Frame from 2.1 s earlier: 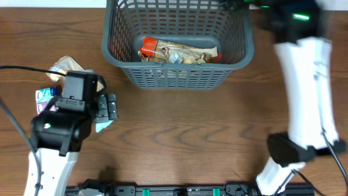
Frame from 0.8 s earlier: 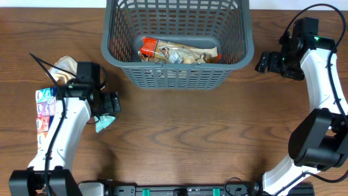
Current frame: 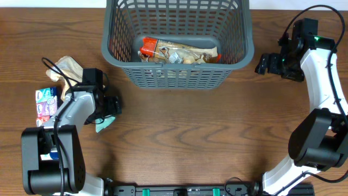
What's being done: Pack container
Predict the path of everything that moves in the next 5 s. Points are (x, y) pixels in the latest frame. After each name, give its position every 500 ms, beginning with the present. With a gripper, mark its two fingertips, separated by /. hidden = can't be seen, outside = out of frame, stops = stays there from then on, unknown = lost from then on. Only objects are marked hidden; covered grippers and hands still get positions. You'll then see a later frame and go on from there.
small teal packet: (102, 113) (107, 114) (80, 54) (132, 16) (164, 36) (153, 51) (151, 53) stops
left gripper: (117, 98)/(119, 113) (111, 103)/(114, 116) (83, 53)/(89, 71) (126, 12)/(132, 28) (165, 28)/(158, 45) (171, 32)/(161, 56) (131, 17)/(132, 49) (72, 55)/(76, 82) (60, 89)/(65, 112) (60, 108)/(65, 128) (61, 110)/(64, 129)

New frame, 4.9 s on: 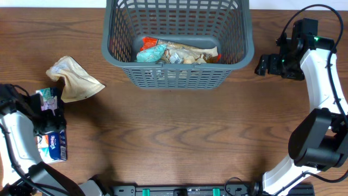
colourful tissue multipack: (51, 126) (51, 126) (51, 126) (49, 123) (36, 93) (77, 45) (174, 19) (171, 38) stops
left gripper: (61, 110)/(64, 129) (59, 110)/(62, 130) (61, 112)/(64, 129) (55, 110)/(59, 127) (38, 81)/(43, 100) (84, 34)/(85, 54) (167, 8)/(166, 28) (175, 28)/(165, 48) (177, 19)/(165, 44) (69, 12)/(69, 44) (65, 26)/(71, 47)

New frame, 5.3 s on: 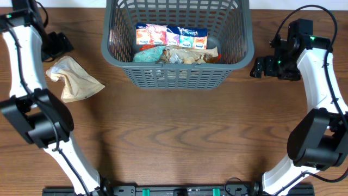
beige plastic pouch: (76, 80) (76, 80) (76, 81) (68, 69) (82, 43) (120, 26) (159, 30) (168, 40) (175, 48) stops
left gripper: (63, 34)/(72, 49) (73, 48)/(82, 62) (77, 60)/(84, 72) (66, 51)/(73, 64) (80, 27)/(81, 47) (121, 13)/(115, 37) (162, 19)/(153, 39) (176, 30)/(165, 51) (185, 36)/(173, 57) (139, 21)/(131, 48) (77, 32)/(75, 62)
right gripper: (257, 57)/(251, 76) (257, 57)/(251, 76) (256, 58)/(251, 78) (256, 59)/(251, 79) (256, 60)/(251, 79) (256, 60)/(251, 79) (256, 60)/(251, 79) (256, 60)/(251, 79) (257, 59)/(251, 77) (264, 33)/(262, 52) (267, 11)/(267, 35)

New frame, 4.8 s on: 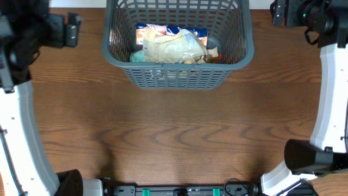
left gripper: (76, 15)/(74, 46) (78, 57)/(76, 87) (102, 91)/(98, 117) (111, 93)/(101, 119) (111, 91)/(100, 118) stops
right gripper: (273, 3)/(273, 24) (257, 23)/(257, 51) (246, 73)/(245, 93) (239, 93)/(239, 112) (239, 93)/(239, 112) (239, 93)/(239, 112) (239, 93)/(239, 112) (262, 94)/(260, 117) (252, 106)/(292, 107) (247, 107)/(285, 108) (244, 109)/(282, 108)

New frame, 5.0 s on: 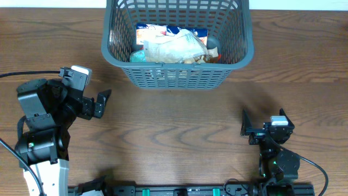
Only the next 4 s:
left gripper: (111, 90)/(101, 117) (111, 90)/(101, 117) (115, 92)/(104, 119) (110, 97)/(108, 118) (82, 106)/(105, 108) (68, 111)/(105, 103) (73, 112)/(110, 106) (78, 110)/(114, 107) (81, 110)/(117, 108)

